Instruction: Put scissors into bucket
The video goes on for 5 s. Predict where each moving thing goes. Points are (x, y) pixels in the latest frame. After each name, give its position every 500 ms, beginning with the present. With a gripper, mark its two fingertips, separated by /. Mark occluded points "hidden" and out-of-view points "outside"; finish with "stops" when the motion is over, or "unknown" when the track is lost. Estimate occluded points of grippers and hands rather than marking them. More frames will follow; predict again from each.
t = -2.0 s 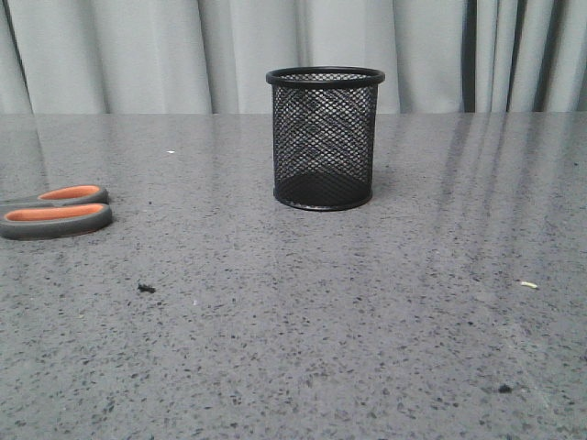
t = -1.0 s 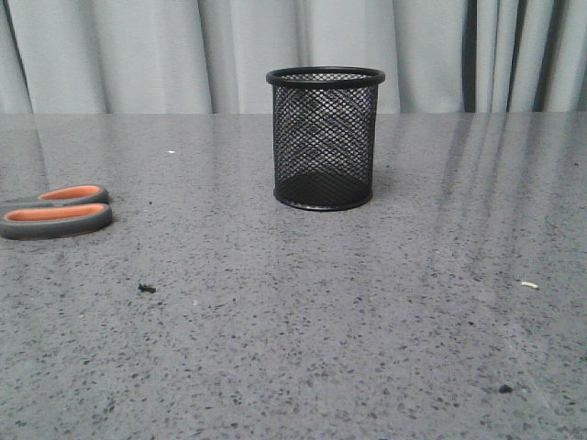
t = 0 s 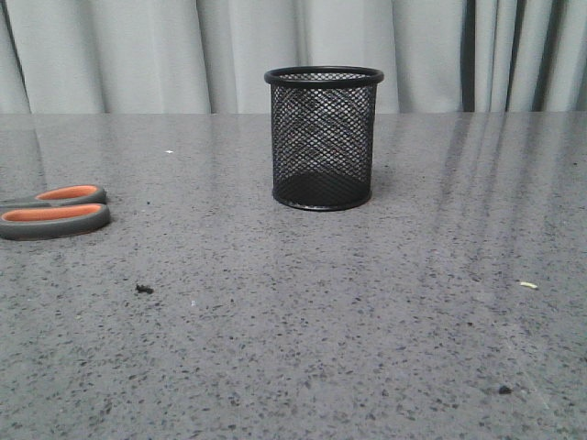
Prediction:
grey and orange scissors: (51, 212) (51, 212) (51, 212) (53, 209) (58, 203) (66, 191) (81, 167) hidden hidden hidden (280, 9)
left gripper: outside outside outside outside (26, 194)/(2, 222) (31, 185)/(9, 210) (39, 165)/(18, 185) outside outside outside outside

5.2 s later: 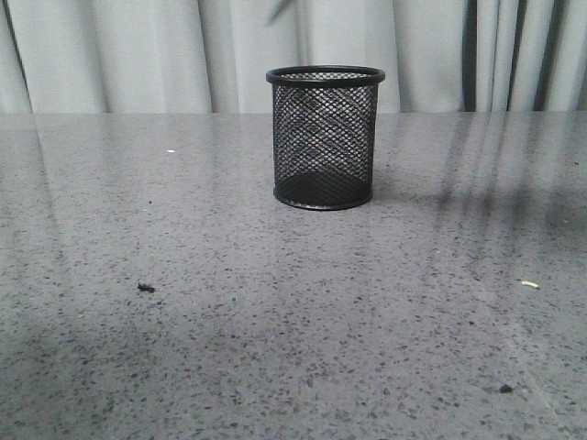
grey and orange scissors: (280, 9) (340, 28) (338, 48) (348, 58) (355, 61) stops
black mesh bucket: (324, 137) (323, 132) (320, 125) stops

